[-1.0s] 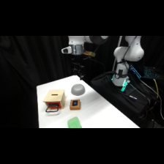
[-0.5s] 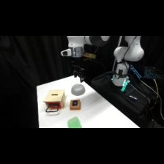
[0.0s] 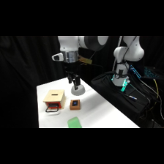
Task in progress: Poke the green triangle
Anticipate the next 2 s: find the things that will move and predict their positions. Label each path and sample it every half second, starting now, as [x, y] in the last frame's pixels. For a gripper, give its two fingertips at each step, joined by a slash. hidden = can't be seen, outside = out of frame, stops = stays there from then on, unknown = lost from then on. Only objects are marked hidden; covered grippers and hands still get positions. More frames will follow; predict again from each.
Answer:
black robot gripper: [76, 90]/[70, 83] [69, 96]/[66, 89] [69, 106]/[67, 101] [72, 118]/[70, 113] [73, 123]/[72, 119]

